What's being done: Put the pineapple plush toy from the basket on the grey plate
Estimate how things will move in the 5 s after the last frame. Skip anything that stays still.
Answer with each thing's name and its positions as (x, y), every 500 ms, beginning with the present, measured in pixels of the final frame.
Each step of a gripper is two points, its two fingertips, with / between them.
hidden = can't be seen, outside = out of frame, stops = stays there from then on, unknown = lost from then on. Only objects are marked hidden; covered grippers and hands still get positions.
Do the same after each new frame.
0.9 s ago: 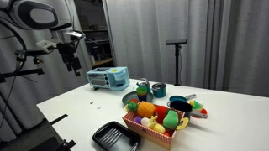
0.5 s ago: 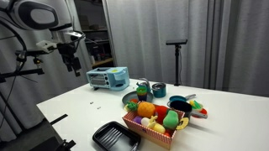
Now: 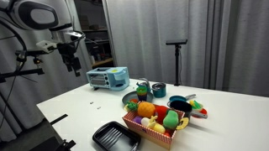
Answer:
gripper: (78, 76)/(71, 72) (78, 76)/(71, 72) (79, 78)/(72, 74) (90, 75)/(83, 71) (96, 72)/(91, 67) (99, 72)/(93, 67) (123, 69)/(117, 65) (140, 86)/(136, 80) (141, 107)/(138, 100) (147, 109)/(144, 102) (146, 111)/(143, 104)

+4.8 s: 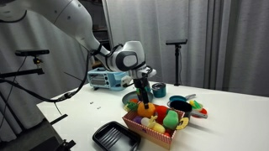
pineapple plush toy: (142, 109) (141, 104) (139, 99) (133, 88) (127, 77) (126, 75) (128, 76) (130, 80) (131, 84) (133, 88) (129, 97)
gripper: (147, 108)/(144, 101) (146, 113)/(144, 107) (143, 102)/(142, 100) (132, 80)/(131, 80) (128, 74)/(127, 73) (132, 74)/(130, 74) (132, 76)/(130, 75) (129, 77)/(127, 77) (133, 77)/(130, 76) (137, 76)/(130, 74) (138, 76)/(129, 73)

